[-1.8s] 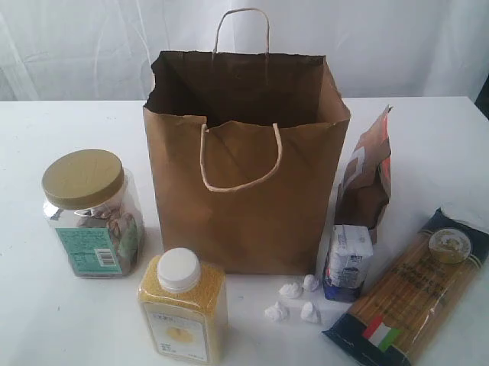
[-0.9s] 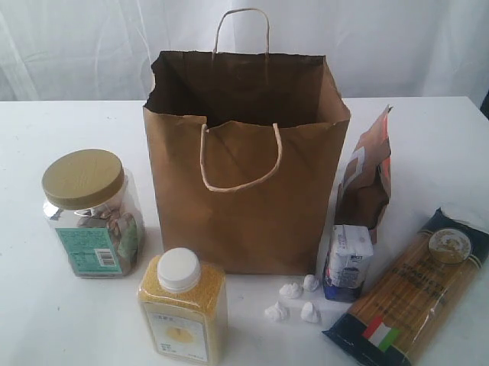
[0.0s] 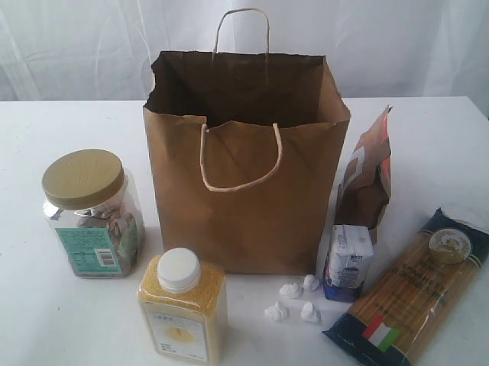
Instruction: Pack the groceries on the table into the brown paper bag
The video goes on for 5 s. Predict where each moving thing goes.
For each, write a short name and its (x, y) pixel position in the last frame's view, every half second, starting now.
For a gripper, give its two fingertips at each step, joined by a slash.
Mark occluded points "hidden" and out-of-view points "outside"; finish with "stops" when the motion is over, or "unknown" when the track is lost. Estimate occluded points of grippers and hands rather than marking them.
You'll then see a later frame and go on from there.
robot's left gripper: outside outside outside outside outside (14, 71)/(30, 73) (5, 74)/(89, 75) (23, 85)/(111, 96) (27, 94)/(113, 105) (30, 102)/(114, 111) (49, 123)/(128, 128)

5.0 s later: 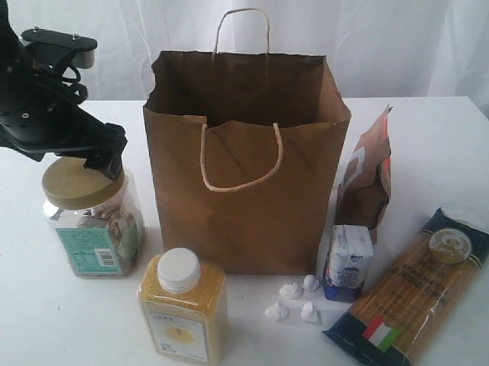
clear nut jar with gold lid: (93, 215) (92, 213) (95, 210) (60, 206) (40, 73) (102, 33) (152, 17) (186, 38) (219, 58) (230, 75) (231, 101)
robot's left gripper: (49, 123)/(128, 128) (55, 137)/(132, 141) (62, 137)/(136, 141) (27, 122)/(108, 133) outside outside outside outside outside outside outside/(245, 32)

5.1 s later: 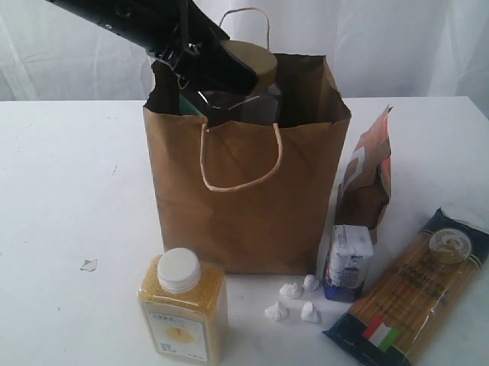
clear nut jar with gold lid: (231, 107) (225, 117) (218, 127) (213, 141) (215, 154) (217, 159) (210, 161) (209, 162) hidden hidden hidden
brown paper bag: (244, 162) (243, 162) (242, 162) (235, 163) (223, 162) (220, 163) (213, 167) (212, 169) (216, 164) stops
robot's left gripper: (201, 8)/(246, 42) (198, 26)/(242, 61) (185, 39)/(233, 67) (183, 47)/(230, 76) (192, 68)/(236, 96) (193, 78)/(236, 105) (186, 71)/(230, 100) (181, 75)/(228, 100) (183, 77)/(230, 100) outside outside

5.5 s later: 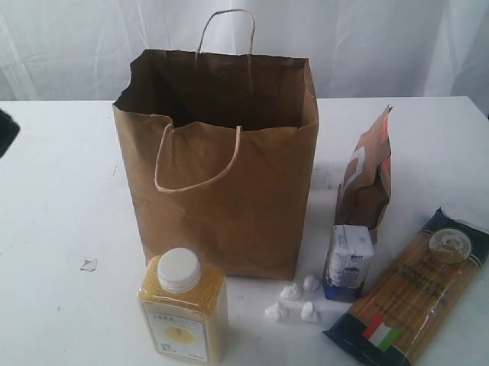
yellow grain bottle with white cap: (183, 307) (183, 307) (183, 307) (183, 307) (186, 305) (131, 256) (51, 141) (104, 281) (115, 309) stops
robot's left gripper: outside (46, 157)/(71, 229) (134, 160)/(135, 244) (175, 194)/(178, 261) (174, 218)/(180, 267) (138, 196)/(147, 252) outside outside (36, 223)/(41, 234) (54, 228)/(105, 276) (77, 235)/(129, 272)

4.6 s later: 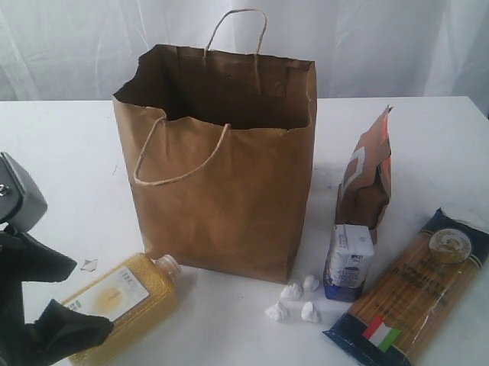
yellow grain bottle with white cap: (115, 309) (115, 309) (113, 307) (110, 303) (107, 304) (106, 326) (107, 332) (109, 334) (107, 332) (105, 326) (105, 326)
robot's left gripper: (57, 229)/(109, 275) (81, 238)/(133, 274) (90, 251)/(140, 285) (105, 241)/(154, 276) (105, 234)/(153, 266) (108, 252)/(157, 283) (117, 258)/(120, 260) (93, 251)/(144, 283) (98, 265)/(152, 296) (100, 258)/(154, 286) (99, 261)/(152, 292)

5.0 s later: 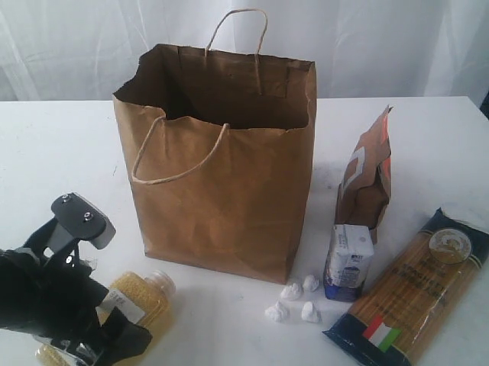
robot's left gripper: (99, 261)/(152, 292) (94, 255)/(149, 286) (103, 198)/(160, 226) (108, 187)/(164, 217) (101, 260)/(137, 289) (72, 334)/(75, 337) (37, 347)/(40, 347) (36, 330)/(39, 329) (36, 298)/(39, 298) (24, 284)/(94, 304) (65, 264)/(129, 298)
robot's right gripper: outside outside outside outside (423, 207)/(423, 207) (264, 268)/(264, 268) (222, 287)/(222, 287) (196, 283)/(196, 283) (182, 331)/(182, 331) (223, 284)/(223, 284) (250, 269)/(250, 269)

